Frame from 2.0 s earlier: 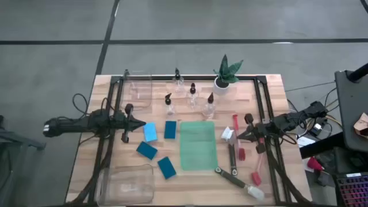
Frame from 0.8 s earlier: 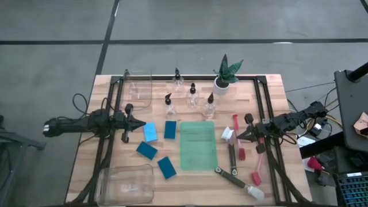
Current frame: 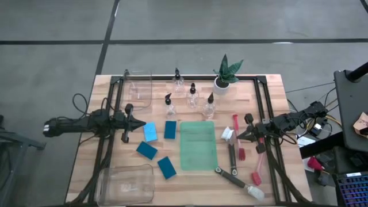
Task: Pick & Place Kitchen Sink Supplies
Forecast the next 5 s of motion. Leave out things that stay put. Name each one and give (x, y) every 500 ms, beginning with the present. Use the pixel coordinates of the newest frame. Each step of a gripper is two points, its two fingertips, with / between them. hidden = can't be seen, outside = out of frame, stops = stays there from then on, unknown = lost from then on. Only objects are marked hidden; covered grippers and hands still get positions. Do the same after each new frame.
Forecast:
clear pump bottle: (209, 107) (209, 107) (209, 107) (209, 107) (209, 107) (209, 107) (209, 107) (209, 107) (210, 106) (210, 105) (203, 99)
robot's right gripper: (236, 138)/(236, 138) (239, 113)/(239, 113) (243, 109)/(243, 109) (231, 107)/(232, 106) (210, 98)/(217, 98) (206, 95)/(216, 94) (207, 99)/(216, 97) (209, 98)/(215, 96) (210, 97)/(213, 97) (211, 96)/(214, 95) (206, 88)/(209, 87)

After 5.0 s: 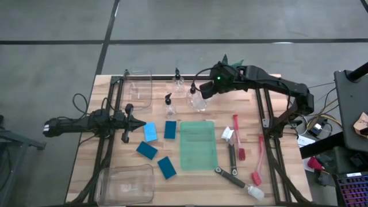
clear pump bottle: (203, 99) (199, 100) (193, 105) (186, 111) (177, 118) (172, 124) (173, 124) (175, 124) (175, 124) (180, 125) (180, 123)
robot's left gripper: (147, 125)/(147, 125) (147, 125)/(147, 125) (146, 122)/(146, 122) (129, 105)/(129, 105) (144, 112)/(141, 113) (157, 113)/(154, 119) (166, 117)/(164, 124) (173, 118)/(171, 126) (177, 116)/(174, 124) (182, 116)/(178, 124) (182, 116)/(179, 123)
robot's right gripper: (206, 88)/(209, 87) (203, 87)/(205, 86) (200, 92)/(203, 91) (193, 92)/(195, 91) (183, 100)/(185, 99) (176, 103)/(178, 103) (175, 103)/(176, 102) (172, 102)/(174, 101) stops

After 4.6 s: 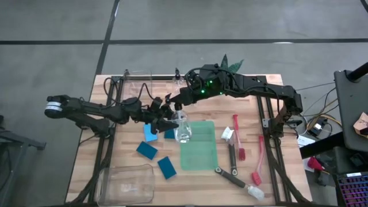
clear pump bottle: (181, 125) (180, 123) (177, 118) (165, 105) (141, 85) (135, 85) (131, 85) (132, 86) (132, 87) (132, 87) (135, 89)
robot's left gripper: (182, 116)/(179, 124) (182, 116)/(179, 123) (178, 111)/(175, 117) (161, 96)/(164, 103) (138, 82)/(147, 86) (131, 83)/(141, 84) (126, 84)/(137, 83) (127, 85)/(137, 84) (128, 87)/(139, 86) (127, 88)/(140, 87) (127, 94)/(140, 94)
robot's right gripper: (171, 101)/(172, 101) (171, 101)/(172, 101) (168, 95)/(170, 94) (170, 83)/(172, 81) (177, 76)/(177, 73) (187, 70)/(187, 67) (190, 71)/(190, 67) stops

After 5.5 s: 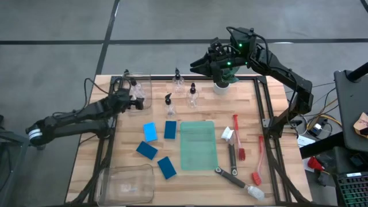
clear pump bottle: (170, 106) (170, 106) (170, 106) (170, 106) (170, 106) (170, 106) (167, 105) (157, 101) (142, 98) (138, 98) (134, 98)
robot's left gripper: (132, 96)/(143, 98) (149, 97)/(153, 99) (157, 89)/(164, 94) (163, 92)/(173, 99) (165, 95)/(173, 100) (167, 96)/(171, 98) (166, 93)/(169, 94) (154, 88)/(156, 89) (134, 85)/(137, 86) (126, 81)/(129, 83) (126, 87)/(129, 88)

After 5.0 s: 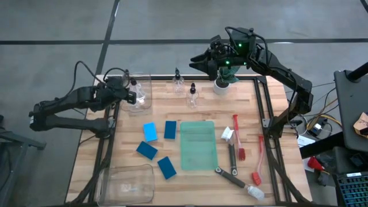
clear pump bottle: (178, 82) (178, 82) (178, 82) (178, 82) (178, 82) (178, 82) (178, 82) (178, 82) (177, 82) (174, 83) (171, 82)
robot's left gripper: (126, 87)/(129, 88) (130, 84)/(132, 85) (150, 77)/(156, 79) (163, 71)/(171, 73) (169, 67)/(178, 67) (174, 69)/(183, 70) (173, 71)/(182, 73) (173, 71)/(180, 73) (175, 72)/(177, 73) (173, 74)/(176, 74) (171, 71)/(173, 72)
robot's right gripper: (189, 65)/(191, 61) (190, 65)/(191, 61) (189, 65)/(191, 61) (191, 69)/(193, 65) (193, 72)/(196, 69) stops

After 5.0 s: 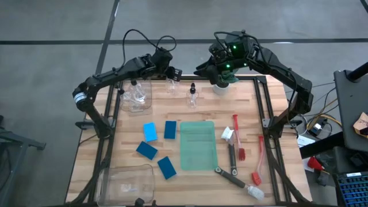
clear pump bottle: (171, 82) (166, 76) (147, 68) (133, 68) (131, 73) (131, 79) (132, 81) stops
robot's left gripper: (171, 71)/(173, 72) (162, 64)/(165, 64) (144, 56)/(147, 56) (127, 56)/(130, 56) (124, 63)/(127, 63) (129, 71)/(132, 72) (129, 74)/(132, 74) (126, 75)/(130, 75) (120, 73)/(127, 72) (119, 69)/(128, 68) (129, 66)/(136, 65)

